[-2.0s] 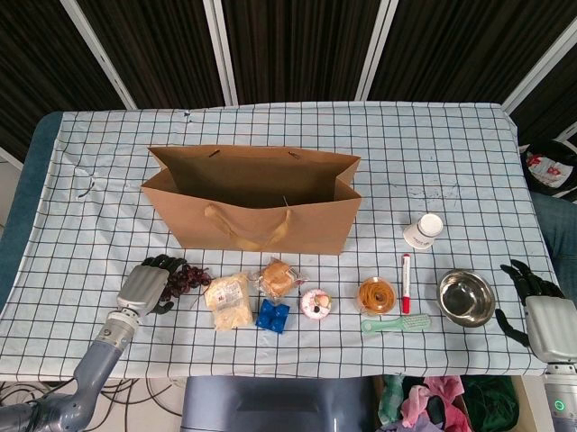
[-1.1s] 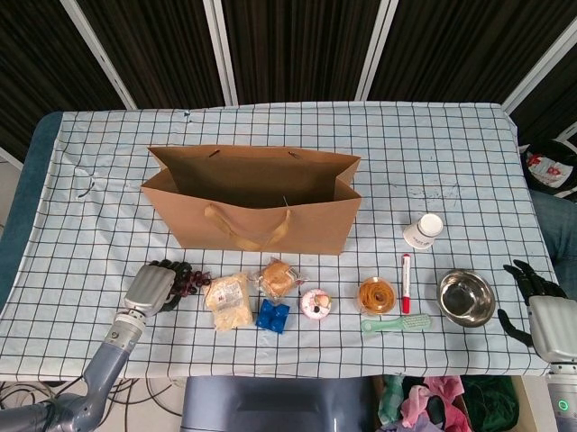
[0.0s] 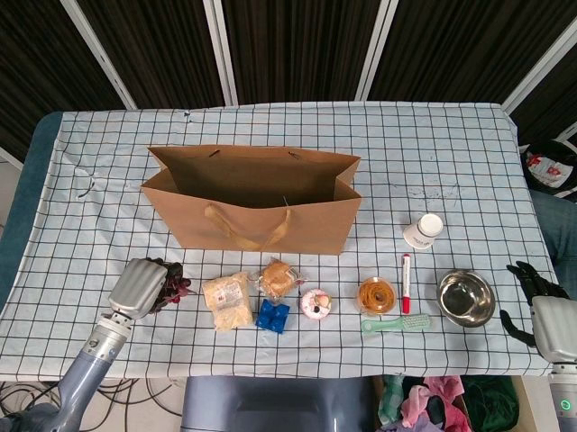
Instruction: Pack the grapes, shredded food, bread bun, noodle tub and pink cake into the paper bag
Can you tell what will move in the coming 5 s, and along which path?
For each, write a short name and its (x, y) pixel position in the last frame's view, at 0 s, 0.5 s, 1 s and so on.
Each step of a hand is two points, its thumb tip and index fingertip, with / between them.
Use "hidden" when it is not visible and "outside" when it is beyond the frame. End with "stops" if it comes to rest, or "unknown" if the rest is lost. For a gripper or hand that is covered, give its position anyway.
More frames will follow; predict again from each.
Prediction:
bunch of purple grapes: (169, 288) (177, 256) (224, 195) (259, 153) hidden hidden hidden hidden hidden hidden hidden
left robot hand: (168, 295)/(179, 274) (173, 268)/(196, 234) (216, 211)/(238, 172) (243, 179)/(263, 131) (227, 198)/(250, 128) (153, 261)/(170, 204) (152, 312)/(179, 268) (189, 320)/(225, 284) (210, 317)/(246, 284) (220, 315)/(254, 285) (222, 313)/(253, 289)
right robot hand: (502, 311)/(508, 266) (512, 311)/(520, 266) (534, 310)/(546, 266) (550, 309)/(568, 266) (549, 308)/(566, 266) (548, 309)/(564, 265) (549, 310)/(567, 266) (553, 311)/(574, 268) (553, 312)/(572, 269) (550, 312)/(567, 269) (549, 313)/(565, 270)

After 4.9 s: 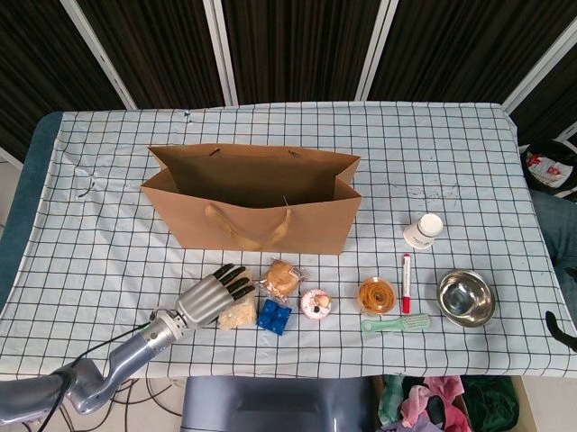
packet of shredded food: (233, 301) (231, 301) (222, 290) (227, 280) (260, 216) (278, 175) hidden (263, 208) stops
left robot hand: (222, 314)/(254, 288) (223, 311)/(247, 292) (217, 296)/(237, 276) (223, 287)/(243, 266) (252, 225)/(275, 201) (263, 181)/(286, 149) (246, 196)/(279, 137) (196, 233)/(215, 179) (165, 291)/(186, 246) (195, 317)/(223, 277) (237, 307)/(267, 270)

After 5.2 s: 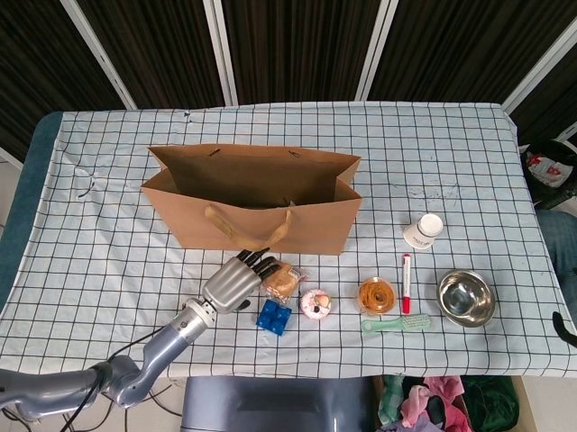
wrapped bread bun: (281, 280) (282, 281) (284, 281) (286, 278) (287, 277) (294, 278) (309, 253) (303, 203) (292, 195) (287, 202) (288, 203)
left robot hand: (250, 302)/(280, 266) (263, 298)/(291, 268) (271, 294)/(296, 267) (275, 289)/(297, 264) (277, 285)/(296, 264) (282, 286)/(303, 264) (292, 269)/(319, 239) (287, 223)/(310, 186) (275, 206)/(297, 155) (263, 203)/(284, 137) (221, 224)/(238, 158)

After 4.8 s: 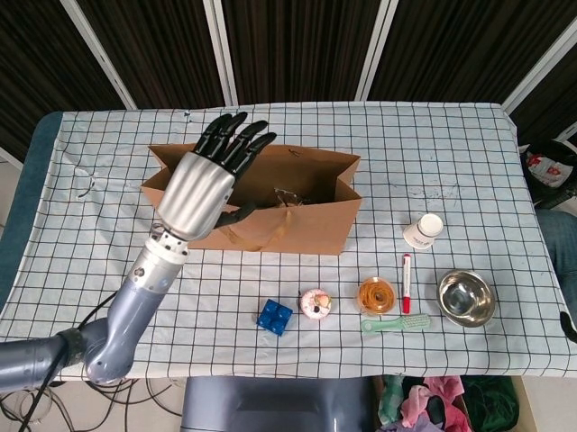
clear tub of orange noodles: (376, 296) (376, 296) (376, 296) (376, 296) (376, 296) (376, 296) (374, 295) (369, 297) (375, 293) (395, 265) (394, 213)
left robot hand: (255, 206)/(276, 136) (152, 261)/(163, 201) (93, 295)/(91, 235) (72, 307)/(61, 244) (70, 306)/(58, 243) (69, 304)/(56, 241) (71, 303)/(55, 240) (70, 302)/(53, 239) stops
right robot hand: (563, 313)/(575, 271) (536, 314)/(548, 269) (487, 321)/(486, 266) (430, 325)/(415, 265) (394, 322)/(374, 266) (384, 318)/(365, 264) (379, 314)/(361, 268) (373, 316)/(357, 275) (378, 313)/(365, 269) (394, 291)/(390, 235) (393, 243)/(393, 178)

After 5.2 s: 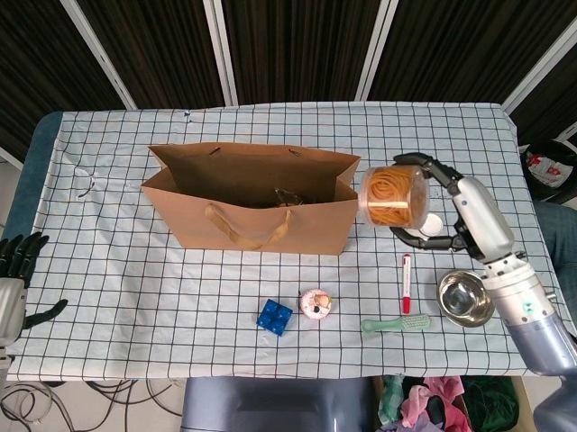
clear tub of orange noodles: (394, 196) (325, 176) (289, 170) (305, 193) (316, 212) stops
small pink cake: (316, 304) (316, 304) (316, 304) (316, 304) (316, 304) (316, 304) (316, 304) (316, 304) (315, 304) (315, 303) (333, 286)
left robot hand: (66, 301)/(49, 237) (60, 299)/(41, 234) (53, 297)/(29, 232) stops
right robot hand: (392, 228)/(394, 159) (325, 204)/(321, 141) (289, 196)/(283, 139) (303, 201)/(300, 126) (345, 219)/(349, 137) (425, 291)/(434, 226) (385, 320)/(380, 263) (333, 326)/(312, 276) (321, 323)/(302, 285) (316, 320)/(300, 288) (331, 303)/(321, 269)

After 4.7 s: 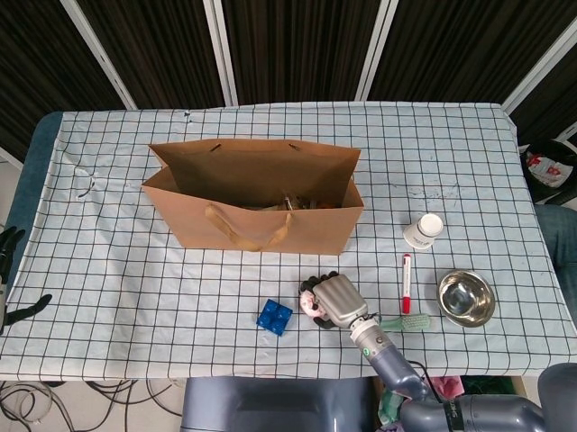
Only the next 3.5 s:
small pink cake: (315, 302) (345, 274) (408, 231) (371, 172) (310, 148) (306, 184) (305, 198) (305, 198)
right robot hand: (315, 319)/(301, 288) (342, 293)/(334, 256) (396, 251)/(400, 208) (361, 195)/(361, 147) (304, 172)/(298, 125) (303, 188)/(296, 124) (365, 192)/(362, 120) (454, 250)/(460, 185)

